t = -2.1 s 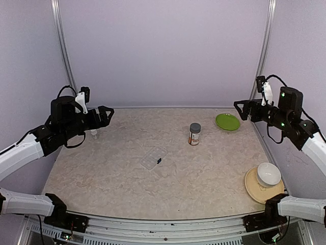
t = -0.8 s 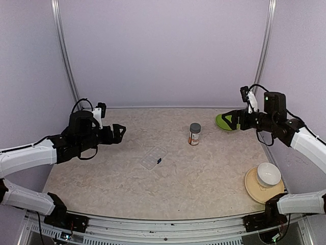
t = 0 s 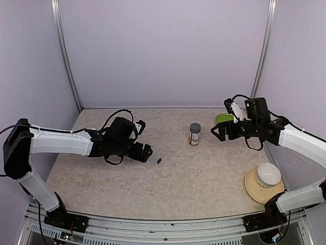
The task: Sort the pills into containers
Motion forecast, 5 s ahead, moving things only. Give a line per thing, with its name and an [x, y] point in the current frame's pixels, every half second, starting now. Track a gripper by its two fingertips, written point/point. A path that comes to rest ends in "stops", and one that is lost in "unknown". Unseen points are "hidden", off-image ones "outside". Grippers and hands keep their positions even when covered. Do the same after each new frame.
clear plastic pill organizer with blue latch: [154, 158] [154, 158] [154, 158] [154, 158] [157, 157] [160, 156] [167, 154] [173, 155] [175, 157] [176, 160] [176, 163]
robot's left gripper: [134, 146]/[152, 153] [139, 151]/[155, 162] [142, 155]/[156, 167] [142, 158]/[154, 167] [144, 158]/[153, 166] [147, 160]/[156, 167] [156, 157]/[163, 166] [161, 159]/[166, 168] [164, 160]/[168, 171] [165, 162]/[167, 173] [166, 165]/[166, 176]
robot's right gripper: [211, 131]/[227, 127] [210, 133]/[226, 128] [210, 134]/[226, 129] [209, 136]/[225, 131] [209, 139]/[224, 134] [204, 143]/[219, 137] [194, 151]/[205, 140] [191, 153]/[199, 142] [190, 157]/[196, 144] [188, 161]/[192, 147] [185, 170]/[186, 156]

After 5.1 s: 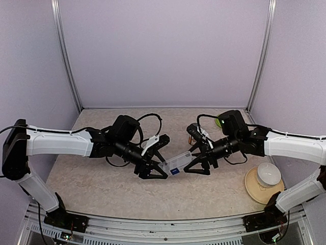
clear plastic pill organizer with blue latch: [176, 164] [176, 165] [175, 164] [176, 150] [182, 134] [185, 128] [185, 124] [183, 125] [183, 126] stops
robot's left gripper: [166, 165]/[166, 177] [166, 167]/[166, 178] [166, 166]/[166, 179] [160, 156]/[162, 170] [160, 140]/[162, 147] [171, 142]/[169, 142] [176, 135]/[170, 133] [178, 135]/[173, 133] [179, 137]/[176, 134] [179, 138]/[177, 136] [179, 139]/[178, 138]
robot's right gripper: [185, 171]/[186, 156] [184, 170]/[184, 159] [183, 169]/[183, 160] [183, 156]/[186, 146] [191, 138]/[198, 127] [192, 135]/[199, 125] [188, 136]/[196, 126] [187, 137]/[195, 127] [187, 137]/[195, 127] [187, 138]/[195, 129] [187, 140]/[195, 130]

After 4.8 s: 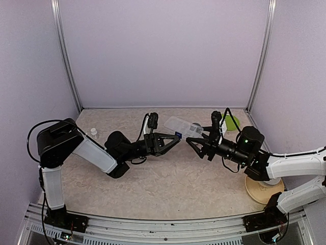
clear plastic pill organizer with blue latch: [183, 128] [184, 127] [183, 126] [183, 132] [183, 140] [179, 141] [176, 143] [173, 144] [170, 147] [169, 149] [169, 150]
robot's left gripper: [179, 139]/[178, 138] [179, 138]/[179, 138] [178, 137]/[177, 137] [174, 129]/[173, 129] [165, 136]/[162, 138] [155, 125]/[165, 141] [150, 131]/[166, 153] [154, 135]/[165, 160] [159, 145]/[165, 163] [162, 148]/[166, 161] [161, 147]/[165, 159]
robot's right gripper: [187, 140]/[195, 130] [188, 139]/[196, 130] [186, 138]/[194, 130] [186, 148]/[196, 142] [186, 147]/[195, 141] [182, 146]/[191, 139] [181, 148]/[189, 141] [178, 149]/[185, 142] [175, 151]/[181, 145] [173, 154]/[179, 148] [173, 154]/[178, 149]

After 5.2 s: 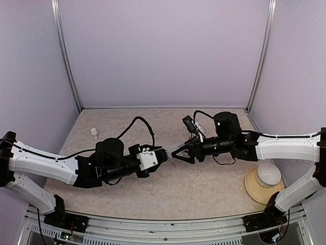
clear plastic pill organizer with blue latch: [169, 150] [169, 150] [169, 150] [168, 152] [167, 154] [166, 156] [165, 158] stops
robot's left gripper: [161, 147]/[165, 159] [159, 144]/[163, 156] [162, 150]/[163, 155] [163, 151]/[164, 153] [162, 151]/[164, 158] [159, 143]/[163, 158] [159, 141]/[162, 155] [161, 154]/[161, 163] [161, 158]/[161, 166] [162, 161]/[162, 166] [162, 162]/[162, 164]
robot's right gripper: [173, 154]/[178, 149] [173, 155]/[178, 150] [173, 155]/[178, 150] [173, 156]/[178, 151] [173, 158]/[178, 152] [173, 160]/[177, 153] [172, 163]/[175, 153] stops

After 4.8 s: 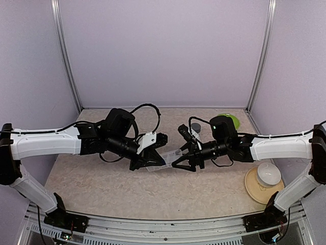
clear plastic pill organizer with blue latch: [165, 160] [164, 160] [163, 161] [163, 169] [165, 173] [166, 173] [166, 173] [166, 174] [167, 174] [167, 173] [170, 162]
robot's left gripper: [162, 161]/[162, 164] [162, 163]/[162, 164] [160, 162]/[160, 163] [161, 163]/[161, 163] [161, 163]/[161, 164] [162, 164]/[162, 164] [162, 163]/[162, 164] [162, 163]/[162, 164] [161, 161]/[161, 162] [153, 139]/[160, 158] [140, 134]/[151, 147]
robot's right gripper: [173, 165]/[175, 155] [172, 165]/[175, 155] [170, 164]/[173, 155] [170, 166]/[175, 154] [173, 168]/[178, 154] [174, 167]/[175, 155] [170, 169]/[170, 157] [169, 169]/[169, 161] [168, 165]/[169, 163] [169, 163]/[170, 162] [176, 149]/[176, 148]

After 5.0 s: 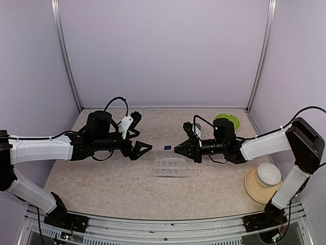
clear plastic pill organizer with blue latch: [170, 162] [171, 154] [173, 151] [173, 151] [173, 150] [174, 148] [175, 148] [175, 150] [175, 151] [175, 152] [174, 155]
robot's left gripper: [140, 134]/[151, 148] [147, 141]/[155, 151] [156, 149]/[159, 155] [162, 154]/[162, 157] [162, 154]/[162, 157] [163, 157]/[163, 160] [163, 156]/[163, 158] [164, 156]/[164, 158] [164, 159]/[164, 160] [164, 160]/[164, 161] [163, 163]/[163, 164]
robot's right gripper: [175, 150]/[176, 149] [179, 142]/[179, 141] [182, 140]/[182, 139] [182, 139]/[182, 138] [181, 139]/[182, 138] [183, 135]/[183, 134] [183, 137]/[184, 136] [183, 138]/[183, 136] [180, 139]/[184, 130] [179, 137]/[185, 128] [179, 140]/[186, 133]

